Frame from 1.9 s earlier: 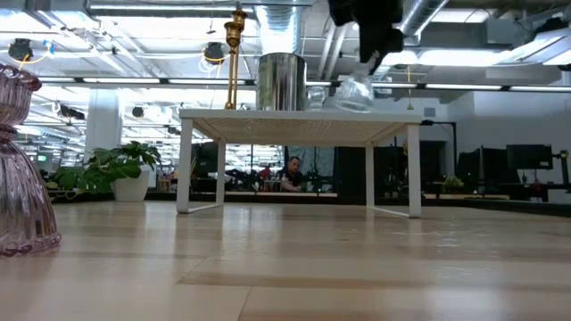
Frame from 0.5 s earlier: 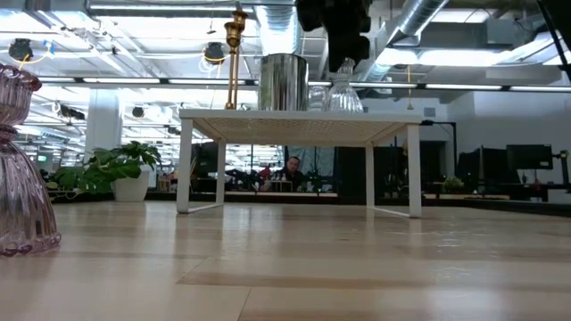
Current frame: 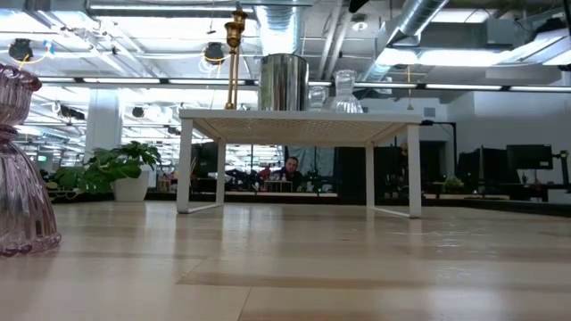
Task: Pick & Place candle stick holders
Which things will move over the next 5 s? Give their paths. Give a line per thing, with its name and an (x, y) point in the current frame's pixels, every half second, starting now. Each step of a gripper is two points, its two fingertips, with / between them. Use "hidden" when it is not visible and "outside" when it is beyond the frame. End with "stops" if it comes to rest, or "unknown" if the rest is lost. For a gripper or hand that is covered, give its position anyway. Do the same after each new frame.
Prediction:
right gripper: (351, 12)/(356, 11) (390, 44)/(394, 44) (362, 87)/(366, 88) (350, 103)/(354, 105) (366, 79)/(370, 81) (390, 50)/(394, 52) (398, 45)/(402, 47) (396, 52)/(400, 55) (398, 49)/(402, 51) stops

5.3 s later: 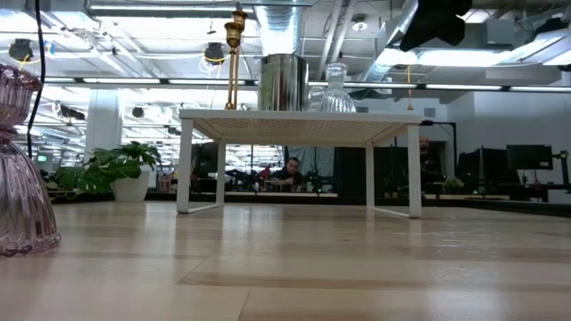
green ribbed glass candle holder: hidden hidden hidden hidden hidden hidden hidden hidden (117, 119) (186, 73) (236, 59)
left gripper: outside outside outside outside outside outside outside outside (104, 78)/(125, 85) (171, 28)/(168, 45) (212, 11)/(207, 37)
right gripper: (400, 48)/(403, 51) (401, 48)/(404, 51) (401, 49)/(405, 52) (401, 49)/(405, 52) (401, 49)/(405, 52) (404, 45)/(407, 48) (404, 46)/(408, 48) (405, 46)/(409, 49) (402, 42)/(406, 45) (375, 26)/(379, 28) (320, 23)/(324, 27)

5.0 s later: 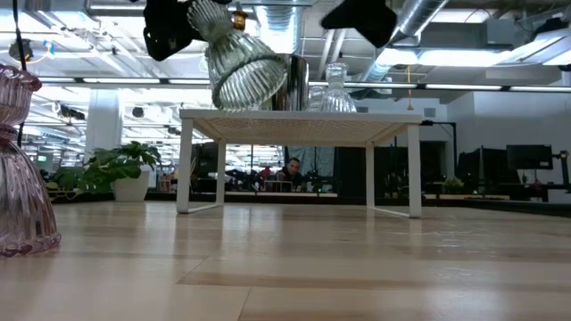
green ribbed glass candle holder: (236, 59) (217, 145) (220, 157) (210, 170) (204, 177) stops
left gripper: (212, 11)/(207, 37) (217, 91)/(196, 105) (227, 113)/(203, 120) (226, 131)/(207, 135) (225, 138)/(220, 146) (233, 100)/(229, 77) (230, 26)/(223, 0) outside outside outside outside
right gripper: (320, 23)/(324, 27) (316, 22)/(319, 26) (355, 11)/(360, 15) (357, 15)/(362, 20) (360, 21)/(364, 26) (363, 30)/(367, 35) (351, 3)/(353, 54) (302, 12)/(305, 68) (235, 54)/(246, 88) (219, 57)/(240, 89) (173, 82)/(206, 108)

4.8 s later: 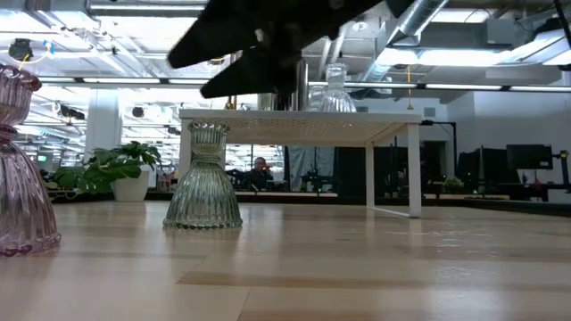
green ribbed glass candle holder: (204, 177) (204, 177) (204, 177) (211, 157) (254, 123) (436, 37) (402, 58) (373, 77) (366, 88) (360, 98) (359, 103)
right gripper: (170, 62)/(202, 94) (178, 112)/(211, 128) (170, 132)/(210, 148) (180, 107)/(217, 122) (226, 72)/(258, 85) (401, 5)/(426, 7) (378, 32)/(398, 34) (358, 55)/(373, 58) (352, 70)/(367, 73) (347, 84)/(360, 88) (346, 74)/(358, 82)

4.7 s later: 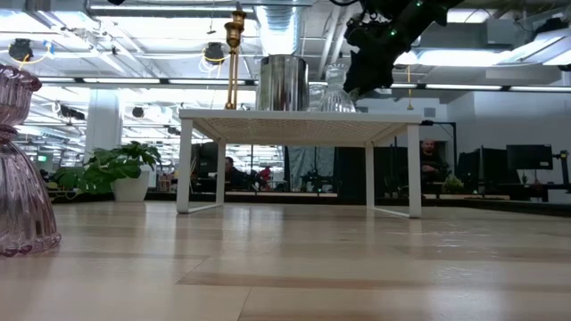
pink ribbed glass candle holder: (7, 163) (7, 163) (7, 163) (22, 165) (47, 167) (106, 161) (240, 90) (329, 6) (372, 2) (403, 17) (412, 53)
left gripper: outside outside outside outside outside (114, 132)/(139, 146) (246, 77)/(229, 78) (290, 0)/(277, 0) outside outside (412, 29)/(397, 40)
right gripper: (344, 90)/(358, 95) (347, 63)/(358, 74) (370, 29)/(381, 30) (383, 11)/(394, 8) (386, 6)/(395, 4) (391, 4)/(400, 2) outside outside outside outside outside

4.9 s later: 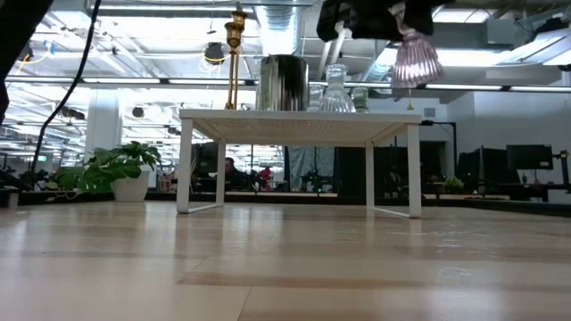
pink ribbed glass candle holder: (413, 51) (407, 61) (400, 72) (393, 82) (392, 83) (391, 84) (391, 83) (392, 83) (386, 85) (380, 87) (380, 90)
left gripper: (413, 27)/(398, 37) (410, 40)/(392, 49) (406, 54)/(385, 61) (402, 68)/(379, 72) (402, 70)/(378, 75) (401, 71)/(377, 76) (401, 70)/(377, 75) (401, 70)/(377, 75) (403, 70)/(376, 77) (408, 65)/(376, 73) (421, 42)/(389, 57)
right gripper: outside outside outside (505, 35)/(509, 37) (491, 42)/(495, 44) (462, 49)/(465, 55) (429, 68)/(432, 74) (410, 83)/(413, 88) (399, 94)/(403, 98) (393, 99)/(397, 104) (393, 101)/(396, 105)

